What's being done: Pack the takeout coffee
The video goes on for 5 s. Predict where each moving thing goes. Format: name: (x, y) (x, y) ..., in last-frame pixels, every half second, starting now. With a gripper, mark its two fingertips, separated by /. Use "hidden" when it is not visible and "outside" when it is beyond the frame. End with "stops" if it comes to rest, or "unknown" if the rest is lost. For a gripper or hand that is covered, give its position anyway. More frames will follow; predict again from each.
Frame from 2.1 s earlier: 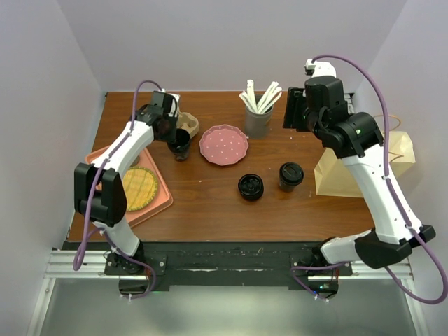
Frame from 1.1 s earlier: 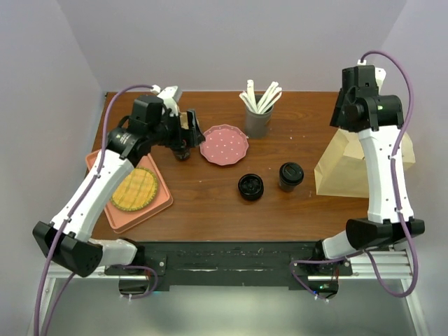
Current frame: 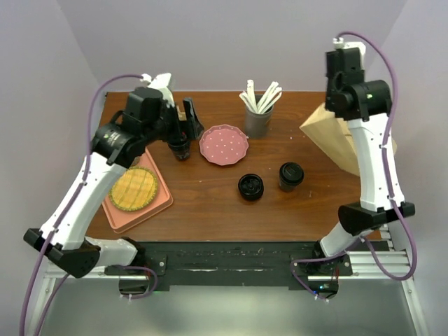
tan paper bag with handles: (346, 139) (265, 115) (234, 142) (207, 173) (200, 181) stops
robot's left gripper: (176, 129)/(201, 128) (151, 130)/(179, 127) (128, 125)/(158, 119) (117, 125)/(148, 118) (123, 138)/(152, 133) (136, 134)/(162, 131) (153, 109)/(174, 111) (169, 105)/(184, 108) (167, 105)/(180, 109) (165, 113)/(177, 115) (164, 107)/(176, 102)
robot's right gripper: (341, 102)/(341, 102) (270, 100)/(270, 100) (201, 161)/(201, 161) (193, 185)/(193, 185) (190, 202)/(193, 195) (183, 183)/(199, 169) (225, 163)/(243, 152) (219, 159)/(236, 147) (214, 152)/(232, 141) stops

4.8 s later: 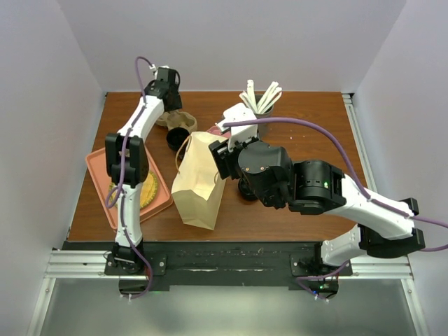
brown pulp cup carrier: (174, 117) (174, 117) (173, 117) (172, 117) (172, 118) (171, 118) (171, 116) (170, 108) (173, 90) (183, 67) (185, 74)
robot's left gripper: (162, 109)/(175, 107) (165, 111)/(173, 105) (167, 118)/(174, 112) (167, 120)/(174, 113) (167, 120)/(172, 115) (166, 120)/(170, 116) (165, 117)/(170, 113) (163, 108)/(169, 104) (165, 91)/(172, 87) (177, 67)/(185, 64) (179, 77)/(185, 75)
robot's right gripper: (215, 149)/(233, 138) (214, 150)/(233, 139) (214, 151)/(233, 139) (215, 150)/(233, 139) (215, 151)/(233, 140) (223, 151)/(242, 139) (226, 151)/(244, 140) (226, 152)/(245, 141) (234, 154)/(253, 144) (240, 159)/(258, 152) (239, 158)/(257, 152)

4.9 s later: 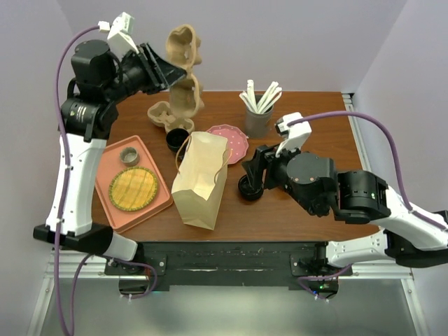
tan paper bag with handles: (199, 180) (199, 180) (199, 180) (199, 180) (199, 180) (201, 180) (205, 183) (210, 185) (208, 184) stops
brown pulp cup carrier: (184, 71) (188, 90) (193, 109) (196, 124) (200, 131) (202, 144) (202, 151) (203, 157) (199, 155) (197, 160) (195, 161)
robot's left gripper: (178, 73)/(184, 71) (186, 96)/(191, 95) (186, 118)/(191, 118) (189, 122)/(193, 122) (192, 128)/(195, 127) (196, 143)/(199, 142) (193, 148)/(198, 147) (199, 155)/(205, 155) (193, 153)/(200, 152) (192, 157)/(199, 157) (192, 157)/(200, 157)
robot's right gripper: (243, 160)/(261, 154) (220, 146)/(236, 146) (219, 154)/(235, 155) (222, 149)/(239, 152) (222, 150)/(240, 153) (224, 156)/(228, 157) stops

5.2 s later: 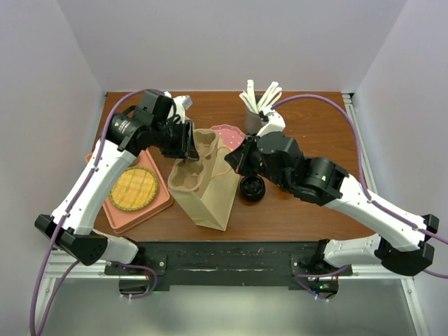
brown pulp cup carrier: (194, 161) (193, 160) (195, 162) (192, 167) (192, 170) (196, 174) (209, 187) (210, 187) (211, 187) (216, 188) (216, 188)
robot's left gripper: (189, 157)/(197, 157) (189, 156)/(197, 156) (190, 159)/(198, 159) (188, 165)/(196, 166) (188, 164)/(196, 164) (190, 156)/(197, 156) (194, 159)/(194, 159) (193, 122)/(208, 122) (165, 119)/(183, 111) (156, 128)/(174, 124) (158, 185)/(174, 182)
robot's right gripper: (227, 156)/(227, 156) (227, 157)/(227, 157) (227, 156)/(227, 156) (228, 155)/(228, 155) (222, 159)/(222, 159) (220, 161)/(220, 161) (217, 161)/(221, 161) (217, 157)/(227, 157) (222, 141)/(235, 139) (225, 132)/(239, 128) (221, 141)/(234, 132)

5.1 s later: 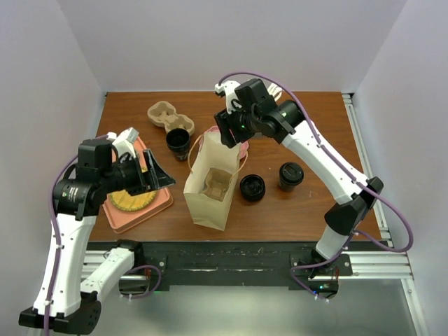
tan paper bag with handles: (212, 181) (207, 182) (207, 187) (208, 190) (209, 187) (210, 186) (216, 185) stops
brown pulp cup carrier: (216, 188) (209, 190) (209, 195) (210, 198) (211, 194) (211, 192) hidden hidden hidden hidden (220, 192)
black coffee cup lid: (252, 188) (252, 188) (262, 190) (270, 192) stops
robot's left gripper: (159, 185)/(174, 181) (145, 176)/(163, 170) (145, 172)/(162, 167) (155, 190)/(169, 184) (165, 187)/(179, 181) (178, 185)/(180, 185) (187, 172)/(187, 172) (186, 191)/(186, 191) (178, 186)/(187, 185) (187, 170)/(187, 170) (175, 184)/(190, 182)
robot's right gripper: (222, 142)/(235, 133) (230, 145)/(230, 145) (239, 162)/(239, 162) (238, 168)/(238, 168) (240, 167)/(240, 167) (237, 166)/(245, 167) (244, 161)/(244, 161) (245, 157)/(254, 157) (243, 158)/(256, 155) (247, 153)/(247, 153) (251, 158)/(255, 158)

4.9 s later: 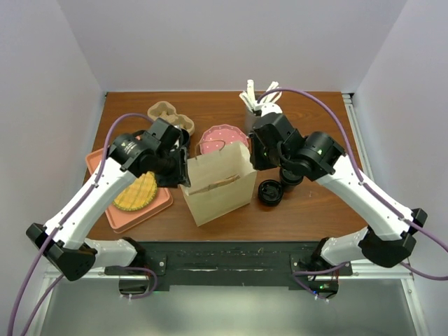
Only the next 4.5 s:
tan paper bag with handles: (218, 183) (217, 183) (218, 183) (222, 188) (221, 188) (218, 188) (208, 201) (208, 204) (211, 203) (214, 203)
brown pulp cup carrier: (220, 192) (220, 192) (220, 192) (222, 195) (222, 197) (218, 195) (214, 199) (214, 204) (216, 208) (218, 210)
robot's left gripper: (177, 186)/(189, 184) (169, 165)/(183, 162) (170, 177)/(187, 174) (178, 173)/(189, 172) (185, 176)/(189, 175) (185, 169)/(185, 169) (179, 171)/(179, 171) (180, 178)/(180, 178) stops
robot's right gripper: (252, 159)/(254, 158) (245, 152)/(258, 149) (244, 152)/(251, 150) (256, 167)/(256, 167) (254, 167)/(254, 167) (256, 143)/(271, 144) (271, 153)/(294, 158) (286, 159)/(307, 166) (286, 162)/(309, 168) (285, 166)/(306, 171)

